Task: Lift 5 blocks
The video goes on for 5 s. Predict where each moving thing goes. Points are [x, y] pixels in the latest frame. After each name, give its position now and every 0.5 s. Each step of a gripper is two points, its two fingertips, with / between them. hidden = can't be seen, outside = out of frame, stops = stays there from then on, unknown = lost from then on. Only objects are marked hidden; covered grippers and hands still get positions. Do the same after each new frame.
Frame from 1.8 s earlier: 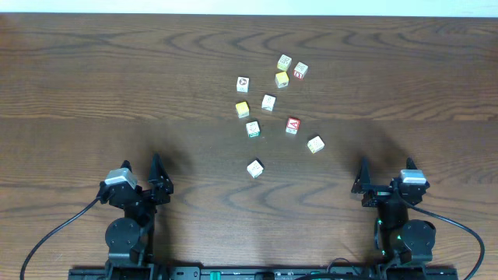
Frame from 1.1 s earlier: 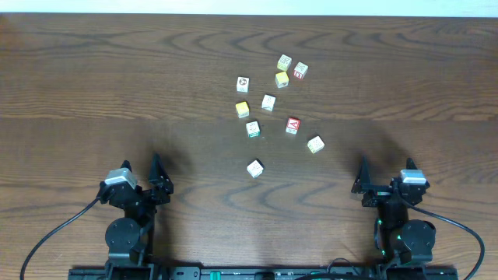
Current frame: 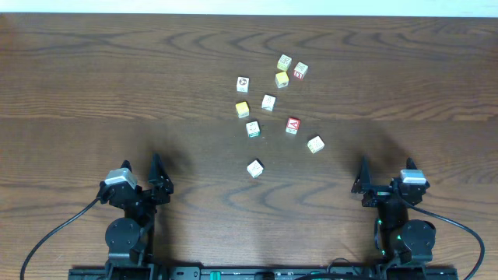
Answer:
robot's right gripper: [363, 157]/[406, 159] [363, 157]/[406, 159] [363, 157]/[406, 159] [363, 157]/[406, 159] [362, 157]/[405, 159] [341, 163]/[379, 151] [345, 119]/[385, 113] [324, 119]/[356, 115] [302, 147]/[327, 138] [311, 146]/[331, 137] [310, 149]/[321, 144]

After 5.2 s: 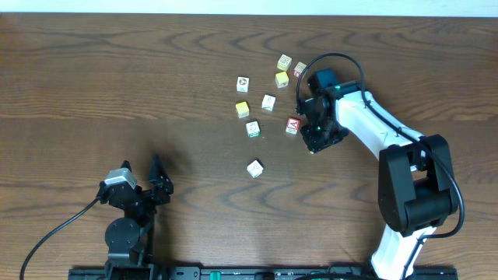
cream white block: [316, 145] [317, 149] [300, 158] hidden hidden hidden [290, 165] stops
robot's right gripper: [310, 148]/[320, 143] [313, 151]/[322, 149] [293, 160]/[301, 158] [281, 167]/[289, 166] [281, 170]/[298, 171] [279, 166]/[296, 164] [277, 129]/[300, 128] [286, 132]/[307, 130] [275, 115]/[300, 117] [280, 122]/[298, 125] [292, 126]/[302, 127]

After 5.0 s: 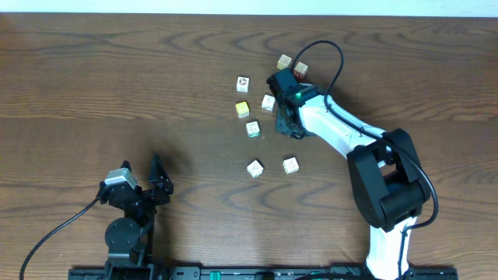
robot's right gripper: [292, 126]/[302, 127] [311, 128]/[321, 127] [315, 168]/[324, 167] [305, 170]/[313, 169] [297, 173]/[306, 172] [297, 170]/[305, 169] [298, 167]/[308, 167] [297, 166]/[310, 165] [295, 164]/[310, 163] [299, 158]/[315, 158] [297, 142]/[317, 141]

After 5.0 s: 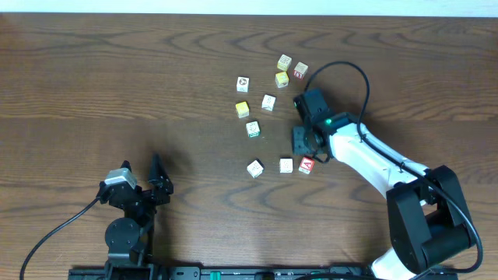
robot's right gripper: [297, 142]/[317, 141] [272, 100]/[294, 99] [257, 91]/[277, 94] [262, 97]/[278, 102] [264, 99]/[277, 103] [262, 102]/[282, 103] [267, 104]/[277, 102] [267, 104]/[277, 101] [266, 97]/[277, 94] [265, 88]/[286, 83] [265, 99]/[282, 95]

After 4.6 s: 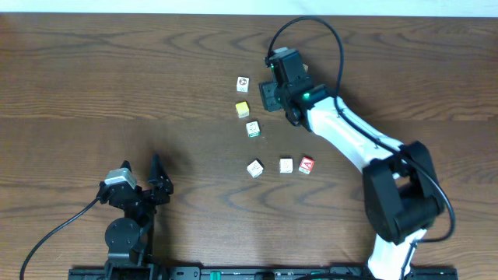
robot's right gripper: [264, 91]/[285, 85] [265, 100]/[281, 95] [269, 103]/[278, 100] [270, 102]/[277, 100] [345, 104]/[356, 104] [340, 155]/[349, 156] [316, 170]/[324, 171] [310, 168]/[319, 168] [311, 161]/[319, 161] [310, 149]/[318, 149] [303, 149]/[311, 148]

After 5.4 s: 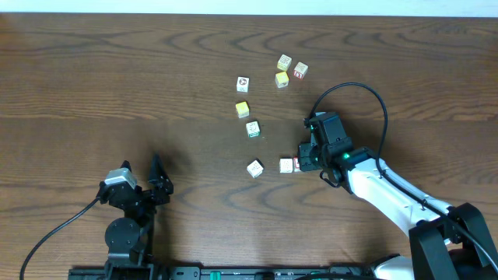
robot's right gripper: [301, 151]/[309, 150] [299, 149]/[308, 148] [310, 158]/[319, 157] [311, 166]/[320, 166] [305, 170]/[313, 170] [310, 169]/[319, 169] [311, 169]/[320, 169] [309, 169]/[323, 170] [309, 168]/[324, 169] [308, 169]/[326, 169] [307, 171]/[328, 173]

